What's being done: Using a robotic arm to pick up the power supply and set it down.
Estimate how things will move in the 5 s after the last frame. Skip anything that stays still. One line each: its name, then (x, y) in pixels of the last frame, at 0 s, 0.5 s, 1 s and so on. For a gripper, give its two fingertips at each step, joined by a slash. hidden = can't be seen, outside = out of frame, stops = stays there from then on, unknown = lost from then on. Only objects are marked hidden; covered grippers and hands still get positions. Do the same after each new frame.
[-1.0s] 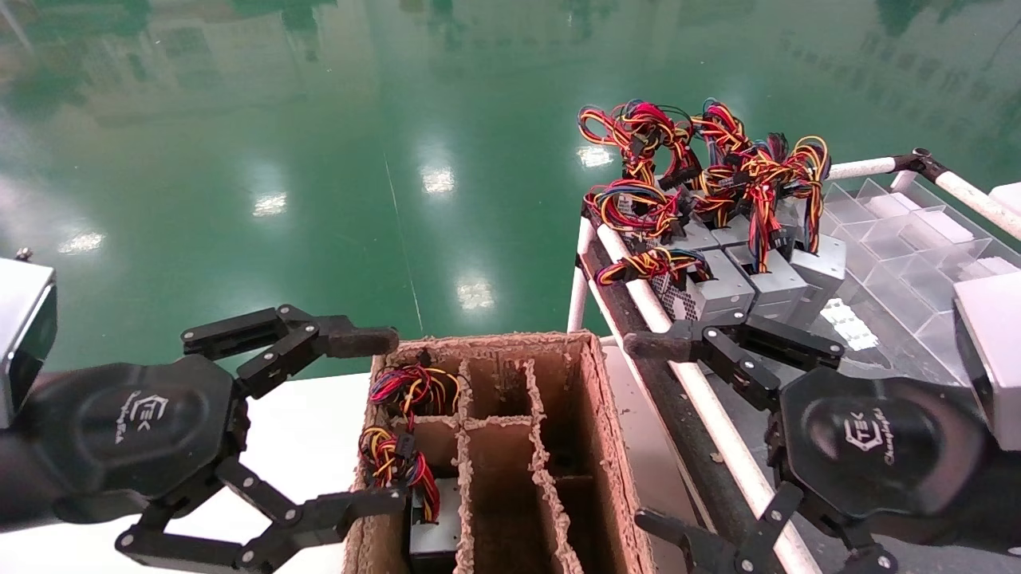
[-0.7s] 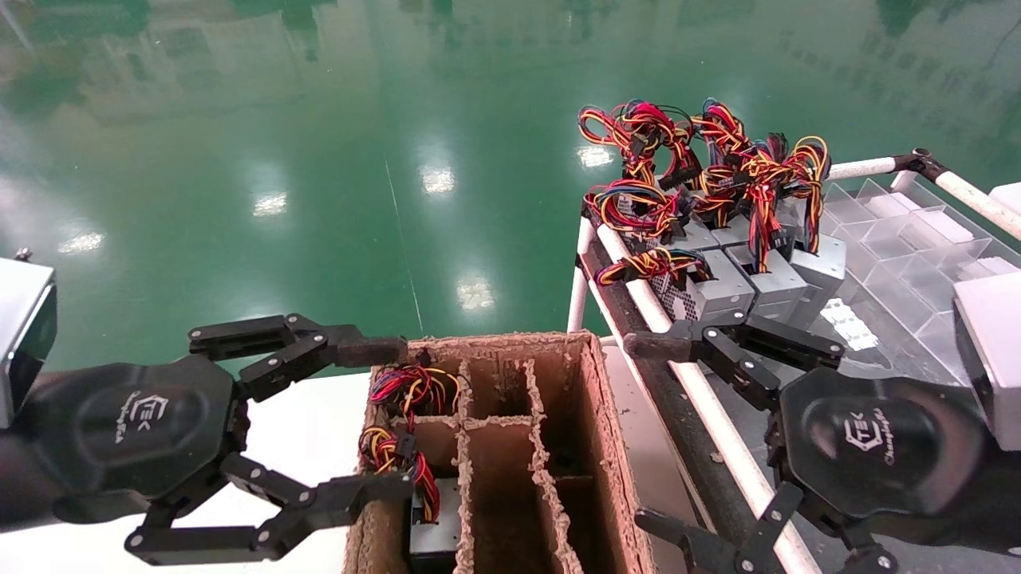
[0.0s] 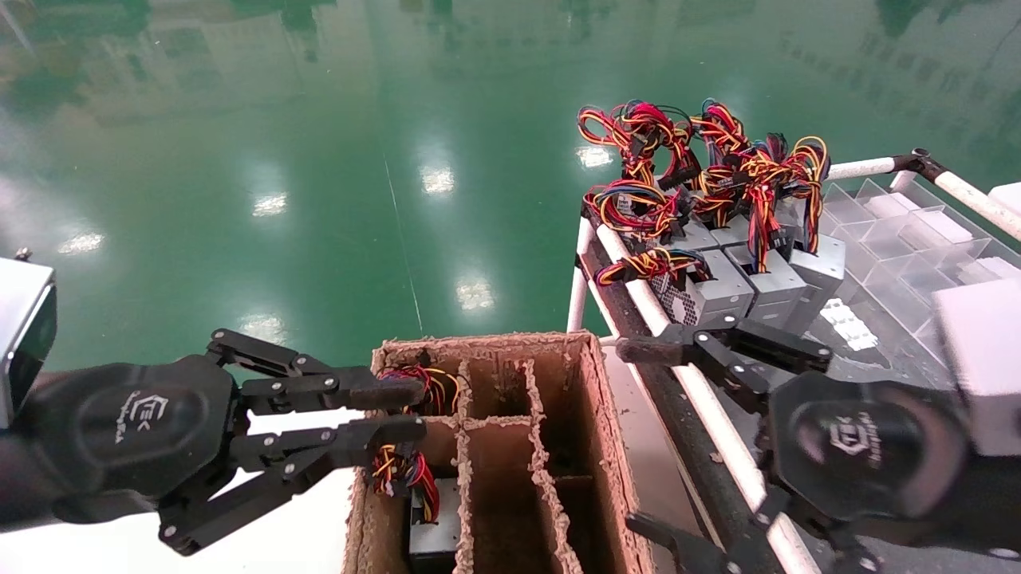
grey power supply with coloured cables: (428, 517) (428, 517) (428, 517) (428, 517) (428, 517) (428, 517) (426, 522) (423, 523) (421, 508) (428, 450) (474, 345)
robot's left gripper: (421, 438)/(421, 387) (424, 417)/(424, 405) (423, 422)/(423, 401) (417, 453)/(417, 375) (399, 493)/(402, 347) (387, 511)/(393, 336) stops
robot's right gripper: (606, 513)/(618, 377) (554, 496)/(574, 390) (463, 529)/(485, 435) (405, 542)/(423, 450) (389, 545)/(402, 456) (382, 544)/(392, 471) (388, 526)/(393, 491) (379, 507)/(381, 498) (374, 464)/(376, 460) (396, 374)/(398, 370) (459, 235)/(461, 232)

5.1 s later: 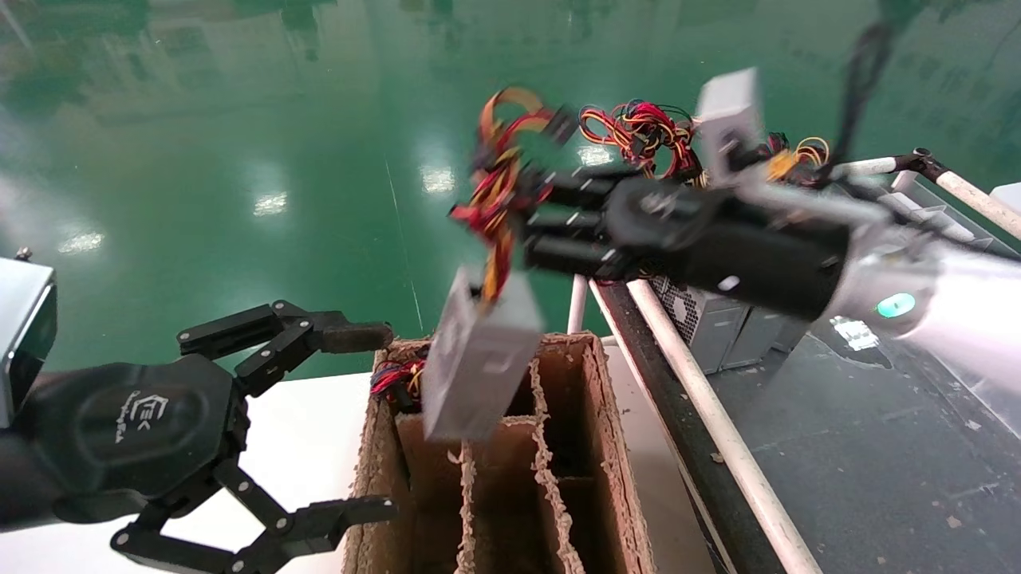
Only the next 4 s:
grey power supply with coloured cables: (485, 322) (649, 291) (814, 260) (856, 352) (819, 362) (761, 351) (747, 353) (744, 357) (742, 360)
robot's right gripper: (483, 205)/(485, 202) (657, 89)/(659, 86) (855, 106)/(856, 103) (902, 229)/(904, 226) (816, 275)/(818, 272) (753, 261)/(755, 258) (749, 255)/(752, 252) (750, 275)/(761, 261) (772, 290)/(796, 256)

